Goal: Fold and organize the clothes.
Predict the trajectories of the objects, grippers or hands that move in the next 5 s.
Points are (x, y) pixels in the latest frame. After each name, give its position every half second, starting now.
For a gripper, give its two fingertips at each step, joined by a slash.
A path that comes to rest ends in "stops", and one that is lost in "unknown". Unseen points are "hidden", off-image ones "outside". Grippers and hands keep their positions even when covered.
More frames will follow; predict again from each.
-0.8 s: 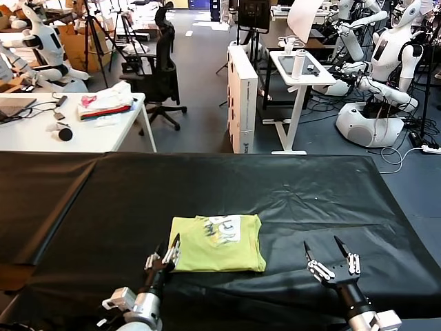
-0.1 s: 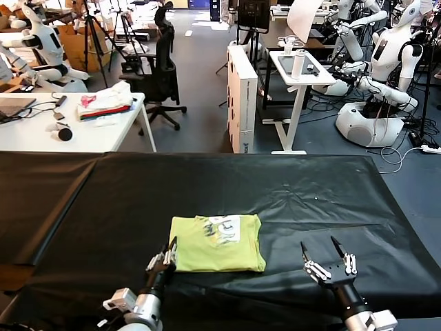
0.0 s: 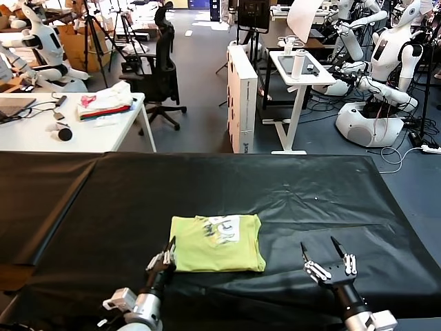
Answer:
lime green folded T-shirt: (216, 243) (203, 241) (141, 232) (118, 220) (153, 228) (183, 236) (183, 236) (183, 236) (202, 236) (223, 236) (229, 237)
robot's left gripper: (171, 238)/(180, 235) (169, 233)/(172, 232) (132, 221)/(134, 220) (86, 195)/(89, 194) (207, 223)/(210, 222) (223, 228)/(243, 226) (186, 193)/(215, 198) (149, 184)/(182, 196) (121, 181)/(156, 192) (107, 186)/(142, 195) (102, 195)/(134, 200)
robot's right gripper: (332, 234)/(301, 239) (330, 235)/(299, 240) (322, 235)/(292, 240) (316, 236)/(286, 241) (312, 241)/(282, 247) (277, 244)/(251, 252) (250, 241)/(226, 243) (234, 245)/(222, 246) (235, 241)/(233, 241) (268, 234)/(266, 234) (292, 227)/(282, 228)

